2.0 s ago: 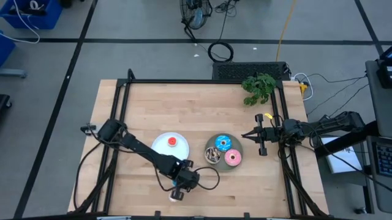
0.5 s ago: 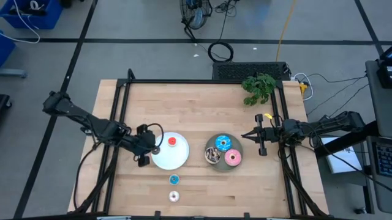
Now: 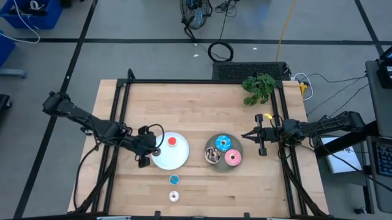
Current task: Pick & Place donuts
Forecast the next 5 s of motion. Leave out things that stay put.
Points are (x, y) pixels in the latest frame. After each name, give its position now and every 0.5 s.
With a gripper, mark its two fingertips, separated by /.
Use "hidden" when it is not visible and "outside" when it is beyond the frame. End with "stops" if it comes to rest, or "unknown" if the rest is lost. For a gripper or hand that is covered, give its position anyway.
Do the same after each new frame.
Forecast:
robot's left gripper: (159, 150)/(159, 150) (159, 150)/(159, 150) (158, 149)/(158, 150) (156, 144)/(156, 145) (162, 149)/(162, 150) (163, 150)/(163, 151) (163, 148)/(164, 153) (164, 143)/(165, 149) (179, 150)/(179, 156) (185, 170)/(185, 172) (186, 179)/(186, 180)

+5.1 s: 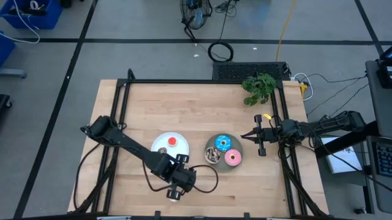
robot's left gripper: (186, 179)/(186, 180) (190, 171)/(189, 177) (189, 176)/(184, 185) (183, 186)/(180, 195) (183, 191)/(178, 199) (182, 190)/(177, 198) (180, 191)/(175, 198) (180, 191)/(175, 199) (177, 192)/(173, 198) (175, 193)/(175, 194) (181, 185)/(181, 185)

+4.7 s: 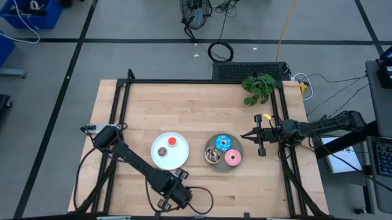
robot's left gripper: (178, 191)/(178, 192) (180, 171)/(180, 171) (180, 155)/(180, 156) (178, 147)/(178, 148) (179, 145)/(177, 150) (178, 138)/(176, 147) (182, 147)/(181, 152) (178, 150)/(178, 150) (178, 147)/(178, 147) (177, 149)/(177, 149) (181, 147)/(181, 149)

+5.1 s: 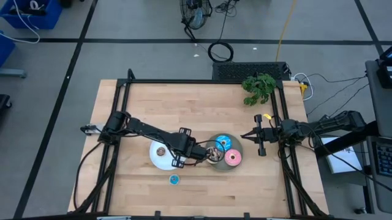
robot's left gripper: (182, 146)/(181, 147) (176, 146)/(176, 146) (179, 148)/(179, 148) (176, 147)/(176, 148) (177, 144)/(177, 146) (165, 141)/(165, 141) (163, 139)/(163, 139) (161, 128)/(161, 129) (153, 122)/(153, 122) (148, 117)/(148, 117) (150, 117)/(150, 117)

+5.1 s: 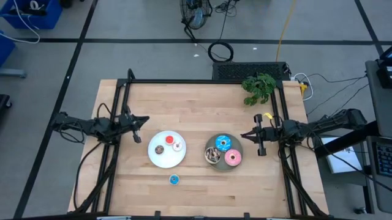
robot's right gripper: (241, 136)/(241, 136) (216, 147)/(216, 147) (181, 175)/(181, 175) (172, 172)/(172, 172) (174, 181)/(173, 174) (172, 183)/(170, 176) (172, 182)/(170, 175) (173, 182)/(172, 175) (175, 184)/(173, 177) (173, 185)/(172, 178) (173, 181)/(173, 181)

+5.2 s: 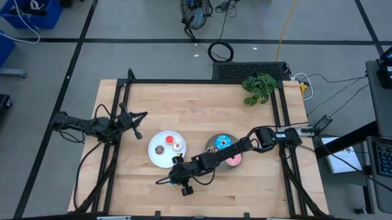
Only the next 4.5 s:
small blue donut: (173, 180) hidden (169, 155) (171, 153) (171, 156) stops
robot's right gripper: (172, 181)/(172, 180) (167, 164)/(167, 163) (168, 155)/(168, 155) (169, 154)/(169, 153) (170, 157)/(170, 151) (169, 156)/(169, 148) (179, 149)/(179, 146) (198, 140)/(198, 140) (224, 130)/(224, 130) (236, 131)/(236, 131)

